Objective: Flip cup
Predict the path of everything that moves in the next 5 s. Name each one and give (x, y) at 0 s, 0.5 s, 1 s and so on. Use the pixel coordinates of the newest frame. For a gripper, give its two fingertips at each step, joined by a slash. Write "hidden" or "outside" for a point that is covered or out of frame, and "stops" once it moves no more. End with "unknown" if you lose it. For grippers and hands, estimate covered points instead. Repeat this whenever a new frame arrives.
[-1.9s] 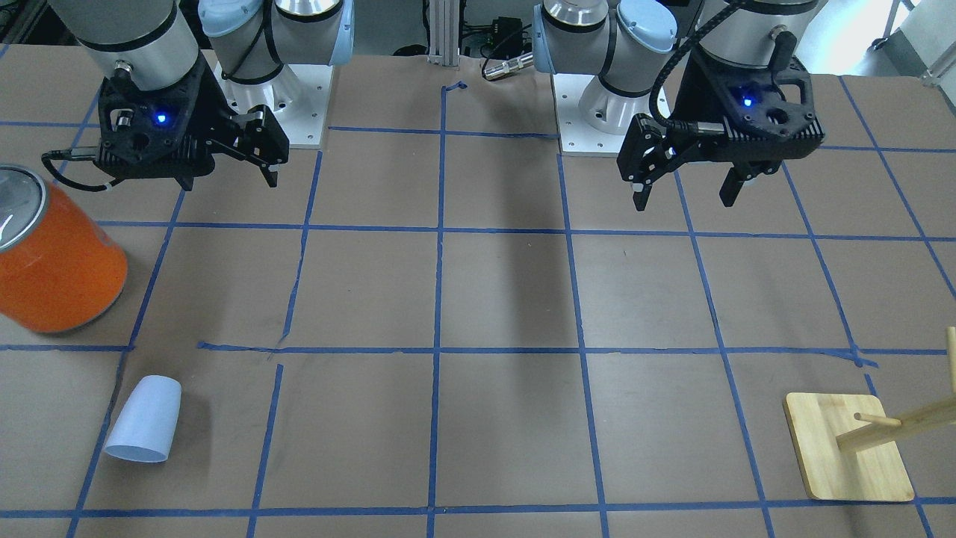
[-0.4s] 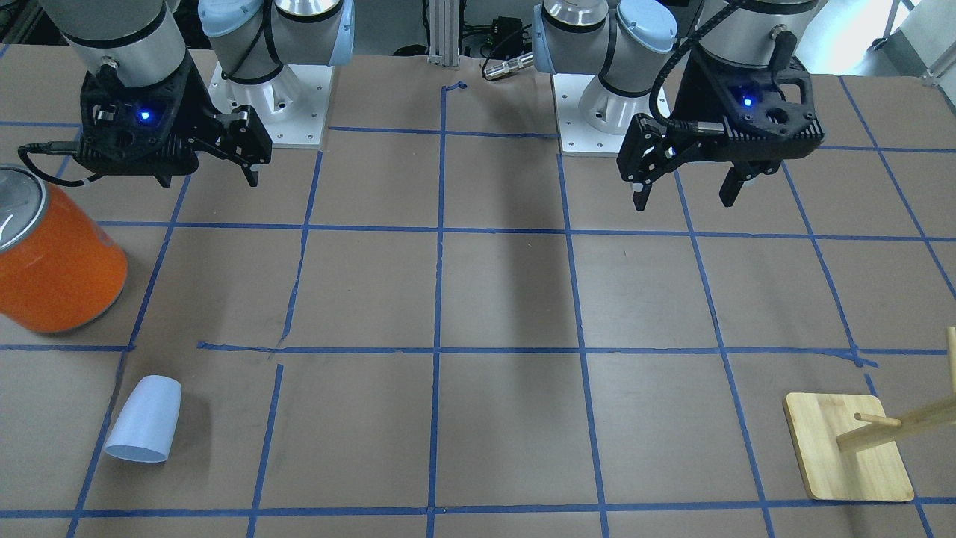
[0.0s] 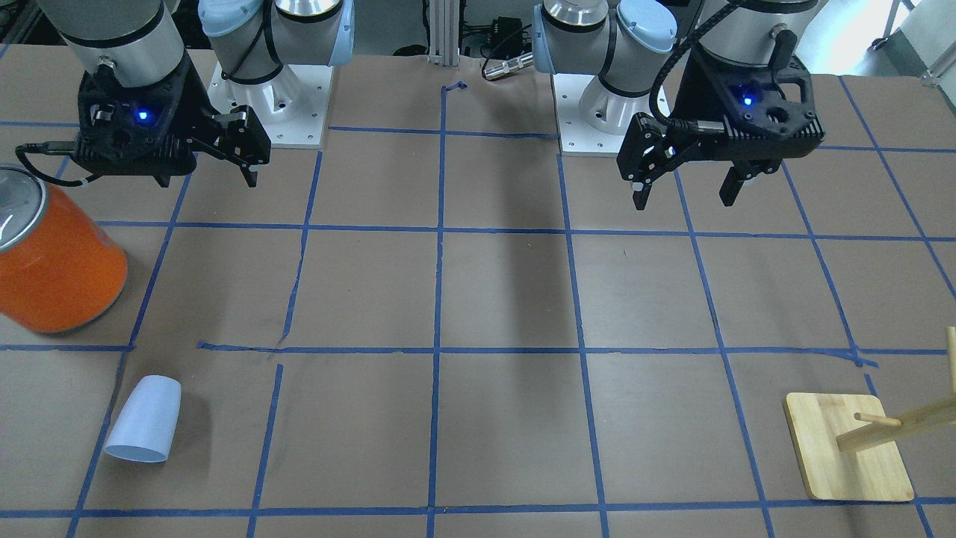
light blue cup: (143, 418) (143, 418) (143, 418) (143, 418) (143, 418) (144, 422) (146, 433) (168, 442) (309, 437) (400, 419) (466, 402)
robot's right gripper: (243, 182)/(163, 182) (192, 207)/(113, 201) (165, 317)/(90, 310) (182, 382)/(116, 375) (180, 403)/(119, 394) (183, 425)/(124, 416) (174, 434)/(123, 427) (193, 438)/(134, 449) (329, 412)/(279, 448) (424, 394)/(401, 440) (481, 380)/(478, 427)

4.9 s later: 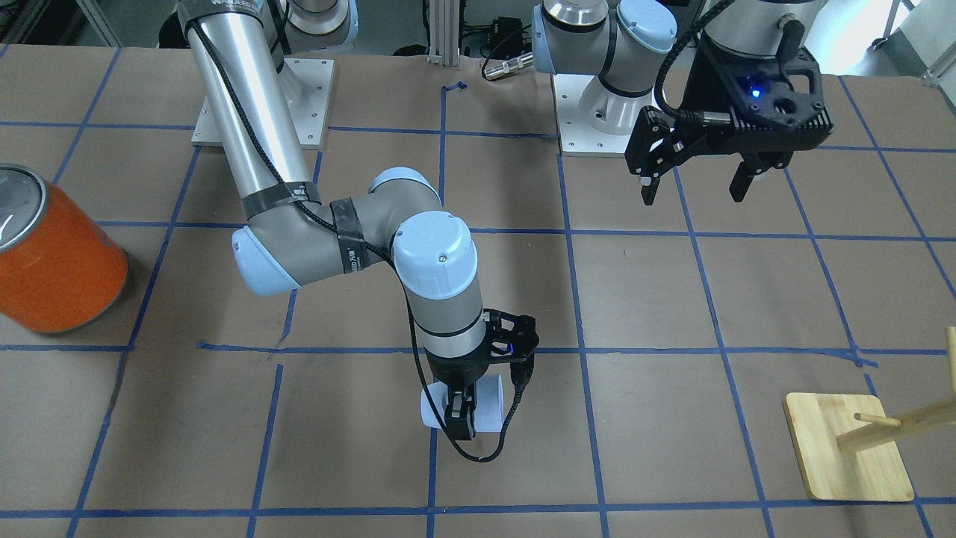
light blue cup: (463, 403) (489, 388) (494, 384) stops
robot's left gripper: (731, 198)/(649, 201) (729, 198)/(648, 201) (728, 197)/(647, 200) (728, 196)/(647, 199) (727, 195)/(646, 198) (724, 203)/(646, 203) (702, 263)/(637, 254) (633, 344)/(585, 330) (583, 377)/(546, 362) (556, 392)/(524, 377) (538, 385)/(509, 371)
robot's right gripper: (477, 382)/(472, 429) (499, 367)/(500, 411) (498, 357)/(500, 400) (500, 348)/(503, 399) (491, 326)/(474, 379) (370, 298)/(303, 325) (232, 236)/(155, 240) (223, 190)/(146, 185) (247, 186)/(171, 182) stops

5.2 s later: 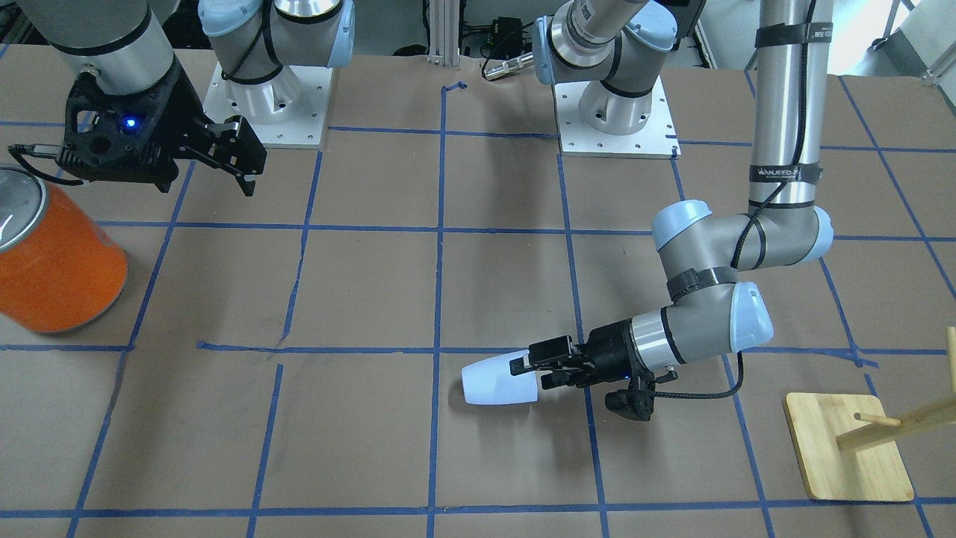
light blue cup: (499, 378) (499, 378) (498, 378) (508, 381) (554, 391) (612, 401) (662, 409) (671, 412) (679, 416) stops
robot's left gripper: (530, 381)/(501, 369) (518, 379)/(494, 369) (507, 378)/(497, 374) (505, 374)/(502, 374) (531, 380)/(529, 380) (609, 394)/(606, 394) (664, 404)/(661, 404) (665, 411)/(662, 410) (676, 411)/(649, 408) (698, 379)/(630, 370) (721, 275)/(645, 265)
robot's right gripper: (247, 190)/(170, 186) (247, 195)/(169, 191) (247, 195)/(170, 192) (247, 195)/(170, 192) (240, 197)/(161, 193) (239, 198)/(161, 194) (240, 199)/(162, 195) (241, 202)/(163, 198) stops

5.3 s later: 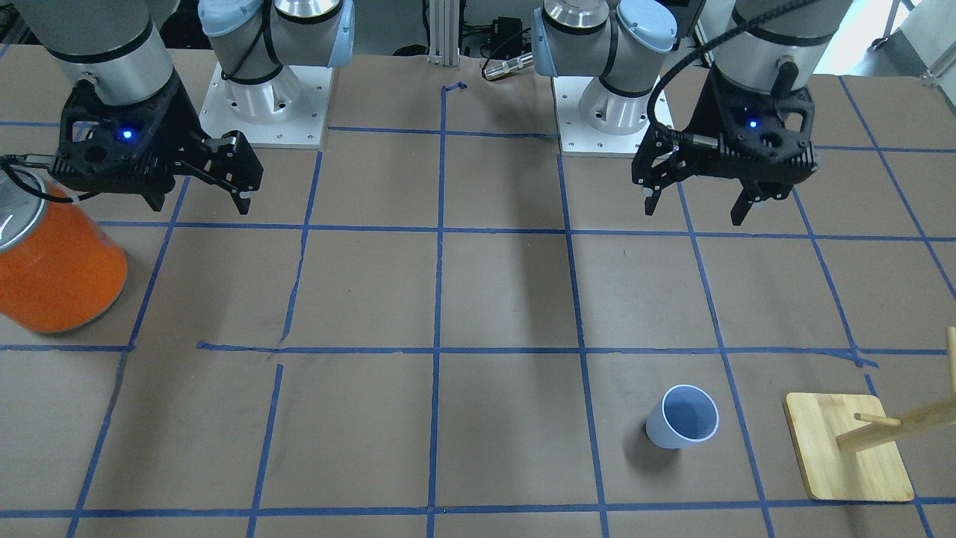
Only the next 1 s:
robot's left gripper: (731, 211)/(651, 203) (729, 185)/(649, 182) (725, 179)/(646, 177)

